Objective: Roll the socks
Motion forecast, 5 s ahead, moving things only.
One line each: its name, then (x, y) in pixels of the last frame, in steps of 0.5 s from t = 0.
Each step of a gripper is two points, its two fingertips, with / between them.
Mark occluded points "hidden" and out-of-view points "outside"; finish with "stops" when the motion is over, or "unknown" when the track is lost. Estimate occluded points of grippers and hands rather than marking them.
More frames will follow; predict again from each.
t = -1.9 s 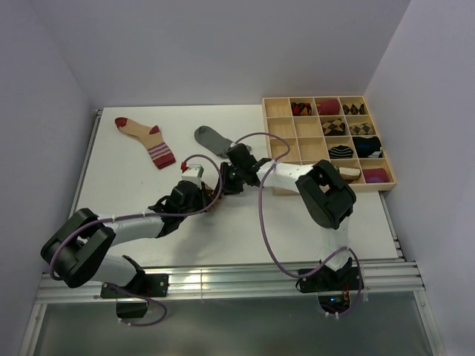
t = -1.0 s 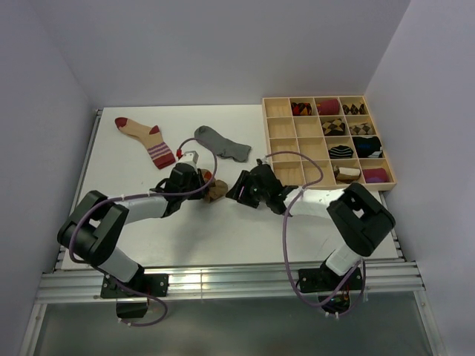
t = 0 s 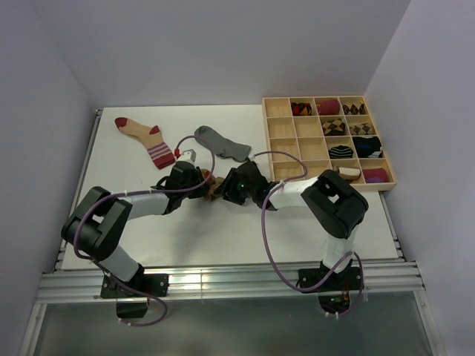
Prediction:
robot's left gripper: (205, 189)/(209, 188) (205, 189)/(209, 188) (207, 189)/(211, 189) (203, 192)/(211, 192) (207, 192)/(219, 196) (212, 189)/(224, 193) (221, 192)/(221, 192) (216, 186)/(216, 186) (208, 184)/(208, 184) stops
robot's right gripper: (215, 192)/(224, 197) (212, 187)/(220, 191) (218, 186)/(221, 188) (221, 187)/(221, 187) (222, 186)/(222, 186) (222, 187)/(222, 187) (223, 187)/(223, 187) (223, 179)/(234, 186) (218, 175)/(229, 182) (213, 178)/(225, 185) (211, 177)/(214, 179)

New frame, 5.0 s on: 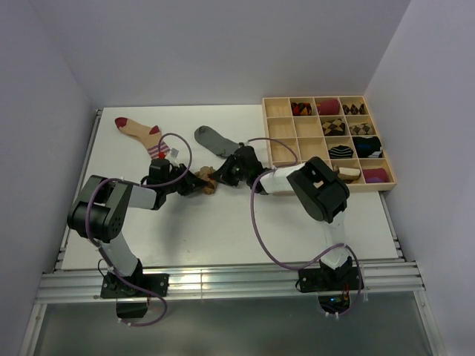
robot's left gripper: (205, 185)/(206, 184) (197, 189)/(208, 187) (207, 193)/(221, 198) (211, 189)/(224, 195) (219, 191)/(220, 191) (216, 186)/(216, 186) (205, 185)/(205, 185) (199, 187)/(200, 187) (199, 187)/(199, 187) (200, 185)/(201, 185) (200, 186)/(202, 184)
robot's right gripper: (212, 177)/(213, 178) (217, 180)/(217, 180) (222, 185)/(222, 185) (221, 186)/(222, 186) (223, 185)/(223, 185) (218, 179)/(231, 186) (216, 175)/(230, 182) (209, 179)/(223, 185) (198, 180)/(213, 184) (195, 178)/(209, 181) (203, 178)/(205, 179)

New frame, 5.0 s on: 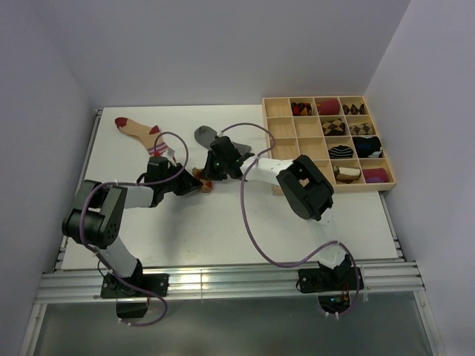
tan and orange argyle sock: (203, 180) (228, 167) (266, 146) (314, 120) (311, 127) (310, 129) (309, 130) stops
robot's left gripper: (200, 186)/(202, 184) (173, 185)/(186, 179) (111, 170)/(137, 157) (100, 177)/(126, 164) (94, 175)/(119, 160) (95, 175)/(120, 160) (98, 175)/(123, 161) stops
robot's right gripper: (203, 178)/(205, 179) (219, 173)/(224, 173) (282, 135)/(287, 136) (315, 110)/(320, 111) (316, 124)/(320, 126) (314, 118)/(318, 119) (307, 125)/(311, 125) (302, 128)/(306, 128) (300, 130)/(312, 130) (298, 123)/(317, 125) (294, 110)/(311, 112)

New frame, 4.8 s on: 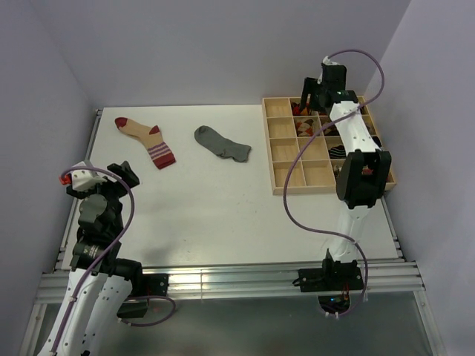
gray sock: (221, 145) (221, 145) (221, 145) (210, 166) (201, 184) (201, 185) (201, 185) (201, 185) (205, 186) (208, 199) (208, 198)
robot's left gripper: (99, 175)/(125, 161) (110, 179)/(135, 166) (114, 181)/(139, 169) (117, 180)/(143, 169) (121, 179)/(146, 169) (121, 175)/(147, 166) (145, 173)/(169, 168) (188, 158)/(210, 155) (210, 164)/(230, 167) (220, 174)/(241, 180) (159, 154)/(181, 144)
robot's right gripper: (302, 105)/(321, 108) (249, 134)/(258, 133) (239, 147)/(242, 147) (232, 176)/(235, 176) (201, 190)/(206, 190) (229, 173)/(237, 170) (230, 181)/(242, 171) (235, 196)/(246, 186) (241, 203)/(252, 193) (240, 208)/(251, 197) (212, 223)/(219, 208)

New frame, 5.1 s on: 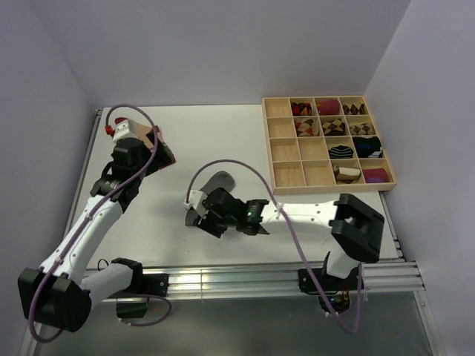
gray sock: (208, 198) (208, 198) (208, 198) (208, 197) (211, 195) (212, 193) (212, 192) (212, 192) (212, 192) (215, 192) (219, 190)
robot's left gripper: (146, 162)/(169, 151) (129, 183)/(153, 172) (125, 184)/(150, 172) (124, 184)/(148, 172) (138, 184)/(160, 174) (161, 206)/(176, 192) (178, 211)/(190, 196) (184, 207)/(192, 196) (189, 207)/(193, 202) stops
robot's right gripper: (206, 228)/(212, 214) (202, 235)/(204, 224) (197, 230)/(200, 221) (195, 222)/(195, 222) (197, 218)/(197, 218) (198, 212)/(198, 212) (197, 211)/(197, 211) (197, 211)/(197, 211) (197, 211)/(197, 211) (201, 214)/(206, 209) (197, 219)/(202, 211)

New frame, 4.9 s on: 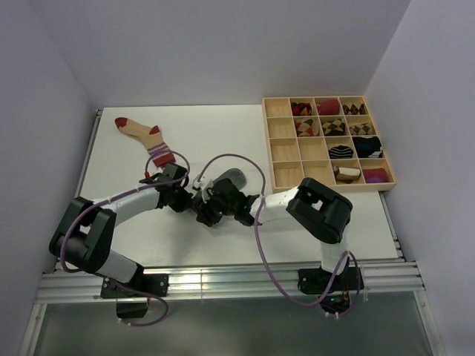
robot's left gripper: (191, 205)/(191, 204) (191, 205)/(192, 204) (183, 202)/(191, 190) (183, 207)/(189, 200) (192, 209)/(197, 203) (197, 201)/(202, 197) (199, 197)/(200, 196) (192, 199)/(193, 199) stops
robot's right gripper: (197, 219)/(203, 211) (200, 215)/(200, 215) (205, 210)/(205, 210) (209, 208)/(209, 208) (212, 206)/(212, 206) (212, 207)/(212, 207) (212, 205)/(214, 206) (206, 203)/(212, 198) (204, 216)/(210, 207) (199, 215)/(204, 206) (201, 209)/(201, 209)

